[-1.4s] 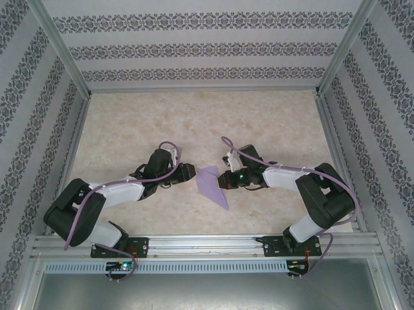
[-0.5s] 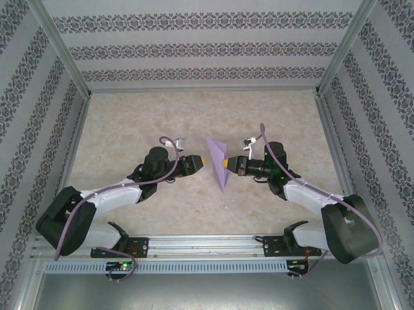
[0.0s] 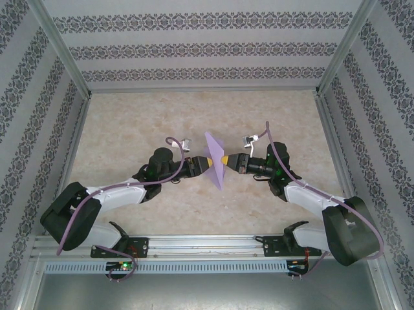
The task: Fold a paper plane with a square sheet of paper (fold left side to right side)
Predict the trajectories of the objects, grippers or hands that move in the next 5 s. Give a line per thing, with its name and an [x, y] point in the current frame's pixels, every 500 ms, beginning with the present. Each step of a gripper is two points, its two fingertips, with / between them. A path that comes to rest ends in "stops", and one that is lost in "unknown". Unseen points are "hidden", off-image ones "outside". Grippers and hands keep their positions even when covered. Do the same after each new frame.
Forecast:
purple folded paper: [215, 160] [215, 159] [214, 158] [214, 158] [214, 158] [215, 157] [216, 157] [217, 156] [218, 156] [221, 158] [224, 163]
robot's left gripper: [207, 163]/[212, 162] [211, 162]/[215, 161] [212, 161]/[214, 160] [212, 161]/[213, 160] [212, 161]/[212, 161] [213, 157]/[213, 157] [216, 159]/[216, 159] [217, 160]/[217, 160] [215, 159]/[218, 158] [186, 155]/[194, 155] [154, 161]/[165, 159]
robot's right gripper: [222, 160]/[222, 160] [221, 159]/[221, 159] [220, 159]/[220, 159] [220, 159]/[220, 159] [220, 158]/[220, 159] [229, 162]/[234, 166] [221, 166]/[226, 169] [221, 163]/[224, 164] [224, 163]/[224, 163] [225, 167]/[225, 167] [230, 172]/[230, 172]

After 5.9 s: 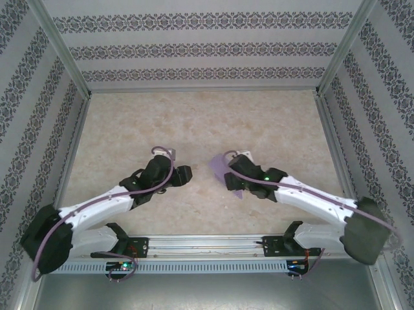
purple folded paper: [225, 173] [227, 174] [226, 173] [220, 178] [215, 183] [216, 189] [216, 190] [217, 186] stops
robot's left gripper: [178, 172]/[189, 171] [207, 170]/[217, 168] [215, 168]/[217, 167] [209, 167]/[209, 167] [207, 175]/[207, 175] [208, 181]/[208, 181] [201, 176]/[205, 177] [203, 179]/[209, 184] [222, 194]/[230, 201] [216, 193]/[223, 201] [212, 195]/[216, 199]
robot's right gripper: [230, 178]/[249, 173] [248, 175]/[268, 179] [249, 176]/[268, 181] [245, 169]/[260, 174] [226, 180]/[234, 180] [219, 177]/[223, 176] [224, 174]/[224, 174] [227, 168]/[227, 168] [229, 166]/[229, 166] [229, 168]/[229, 168] [229, 170]/[229, 170]

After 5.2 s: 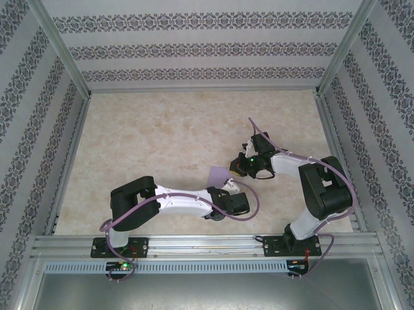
purple folded paper: [219, 184] [220, 185] [219, 184] [221, 182] [227, 182] [229, 181] stops
robot's left gripper: [213, 196]/[215, 197] [215, 199]/[215, 199] [217, 195]/[217, 195] [222, 193]/[222, 193] [227, 193]/[227, 193] [230, 191]/[230, 191] [231, 190]/[231, 190] [231, 191]/[231, 191] [228, 189]/[232, 188] [220, 182]/[226, 180] [217, 183]/[224, 182]
robot's right gripper: [229, 170]/[229, 170] [240, 164]/[245, 167] [248, 169]/[257, 173] [243, 174]/[252, 178] [237, 176]/[243, 180] [234, 176]/[239, 179] [232, 175]/[237, 179] [231, 177]/[236, 181] stops

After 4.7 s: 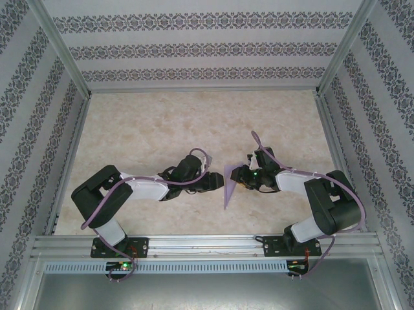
robot's left gripper: [218, 183]/[224, 182] [219, 182]/[226, 181] [222, 187]/[228, 186] [226, 185]/[230, 184] stops

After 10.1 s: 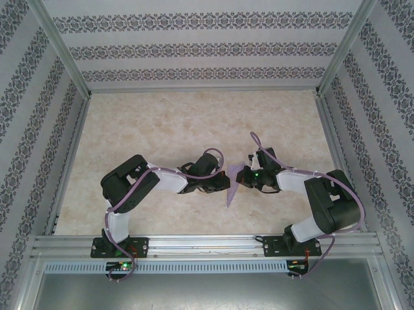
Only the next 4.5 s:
robot's left gripper: [229, 186]/[230, 186] [226, 181]/[228, 181] [237, 192]/[238, 192] [233, 198]/[233, 198] [234, 198]/[234, 198] [233, 198]/[233, 198] [230, 199]/[230, 199] [228, 199]/[228, 199] stops
robot's right gripper: [236, 180]/[236, 180] [236, 180]/[236, 180] [236, 180]/[236, 180] [236, 180]/[236, 180] [237, 179]/[237, 179] [235, 183]/[235, 183] [232, 183]/[232, 183] [235, 177]/[235, 177] [237, 170]/[237, 170] [242, 158]/[242, 158]

